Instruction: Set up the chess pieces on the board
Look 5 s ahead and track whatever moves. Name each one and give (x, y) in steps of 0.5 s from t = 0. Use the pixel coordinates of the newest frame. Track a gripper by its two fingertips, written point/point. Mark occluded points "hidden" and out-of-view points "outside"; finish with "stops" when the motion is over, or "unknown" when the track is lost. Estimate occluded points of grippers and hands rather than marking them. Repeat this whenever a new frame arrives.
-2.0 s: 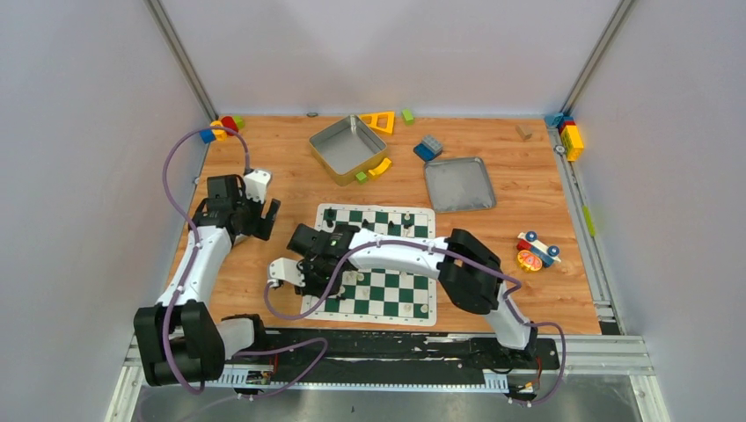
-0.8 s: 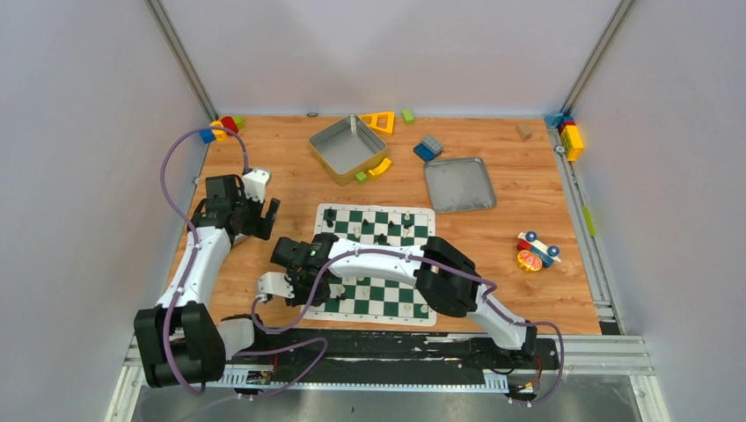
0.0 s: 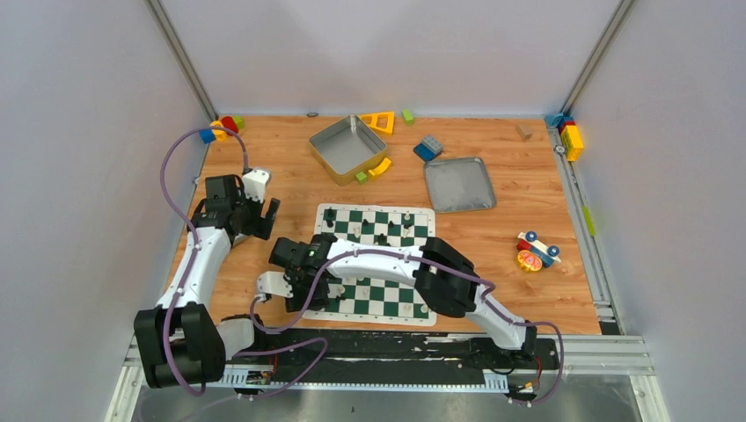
robot's left gripper: (242, 217)/(271, 226) (272, 215)/(291, 232) (322, 234)/(323, 257) (334, 245)/(331, 262) (335, 241)/(332, 254) (334, 244)/(331, 255) (334, 250)/(332, 257) (334, 251)/(333, 256) (344, 237)/(344, 242) (354, 234)/(354, 239) (355, 233)/(355, 238)
robot's right gripper: (318, 308)/(315, 293) (340, 252)/(342, 236) (387, 236)/(392, 225) (391, 236)/(395, 227) (391, 236)/(395, 227) (392, 238)/(395, 229) (392, 238)/(395, 229) (392, 237)/(396, 229) (377, 232)/(381, 224) (362, 230)/(365, 222) (357, 233)/(359, 228)

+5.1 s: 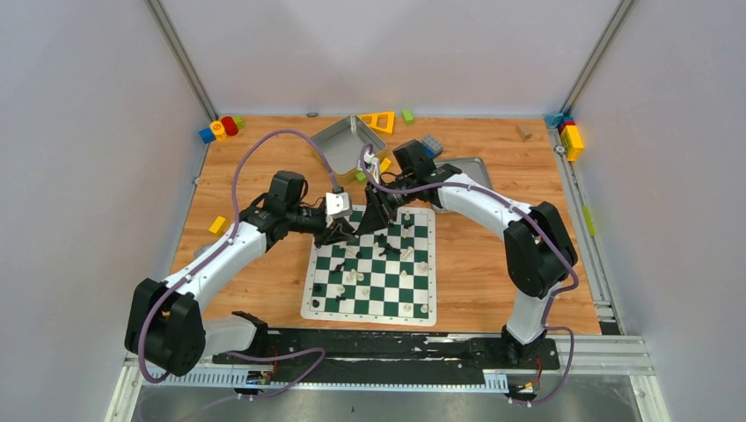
tall black chess piece: (356, 234) (352, 229) (332, 227) (324, 236) (325, 245) stops
robot's left gripper: (355, 233)/(355, 238) (345, 221)/(349, 241) (279, 204)/(299, 226) (215, 218)/(248, 223) (212, 220)/(245, 223) (211, 220)/(244, 224) (211, 220)/(244, 224) (211, 220)/(244, 224) (215, 219)/(247, 223) (232, 212)/(262, 224) (236, 212)/(265, 225)
robot's right gripper: (357, 233)/(358, 229) (356, 223)/(356, 223) (342, 217)/(342, 216) (326, 238)/(327, 236) (327, 243)/(328, 241) (328, 248)/(329, 246) (329, 249)/(329, 248) (327, 251)/(329, 245) (327, 254)/(330, 240) (347, 252)/(352, 236) (359, 252)/(364, 239)

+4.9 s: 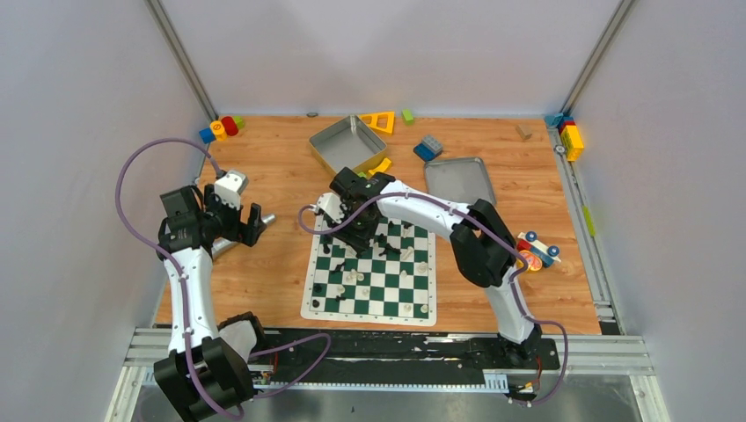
black chess piece: (358, 253) (358, 253) (358, 253) hidden hidden hidden hidden (330, 223) stops
robot's right gripper: (360, 252)/(365, 238) (359, 256)/(363, 246) (359, 254)/(360, 251) (346, 234)/(346, 232) (342, 230)/(343, 227) (343, 227)/(344, 225) (343, 231)/(345, 224) (345, 224)/(351, 209) (364, 214)/(371, 202) (365, 221)/(371, 211) (366, 223)/(369, 218)

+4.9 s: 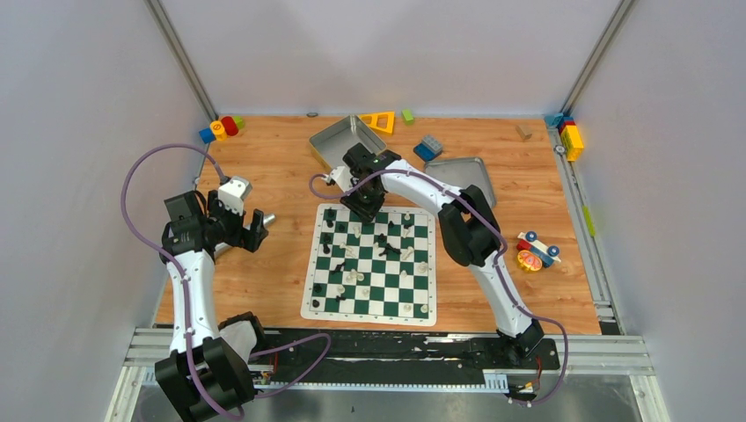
black chess pawn: (365, 223) (362, 214) (353, 212) (348, 213) (344, 214) (344, 215) hidden (344, 215) stops
robot's right gripper: (366, 223)/(369, 217) (363, 217)/(364, 215) (353, 210)/(354, 208) (346, 213)/(347, 212) (345, 214)/(346, 212) (344, 216)/(346, 212) (349, 221)/(355, 208) (388, 220)/(397, 208) (390, 224)/(398, 213) (391, 226)/(395, 221) (388, 224)/(390, 222)

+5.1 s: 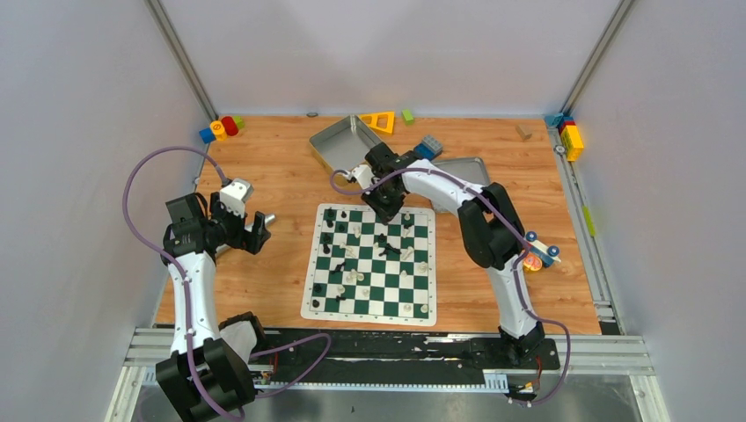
black chess piece: (385, 222) (351, 222) hidden hidden (326, 239) (326, 239) (326, 239) (326, 239) hidden hidden hidden
robot's right gripper: (384, 223)/(385, 221) (352, 222)/(353, 220) (339, 236)/(340, 234) (340, 236)/(341, 234) (339, 237)/(341, 234) (339, 239)/(342, 231) (348, 247)/(353, 236) (349, 250)/(354, 239) (338, 269)/(340, 256) stops

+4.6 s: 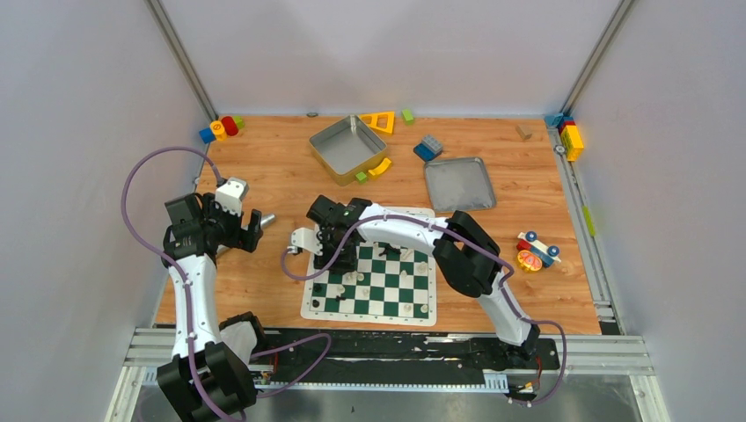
tall black chess piece: (338, 268) (338, 268) (338, 268) (338, 268) (338, 268) (338, 260) (339, 244) (342, 235) stops
robot's left gripper: (231, 221)/(261, 232) (231, 221)/(261, 232) (231, 221)/(261, 232) (231, 221)/(261, 232) (231, 221)/(261, 232) (240, 220)/(267, 233) (276, 212)/(291, 234) (325, 225)/(328, 245) (338, 224)/(338, 241) stops
robot's right gripper: (342, 272)/(342, 258) (342, 271)/(340, 258) (342, 269)/(340, 259) (342, 270)/(341, 262) (342, 268)/(342, 266) (345, 264)/(344, 262) (347, 243)/(347, 240) (349, 237)/(349, 234) stops

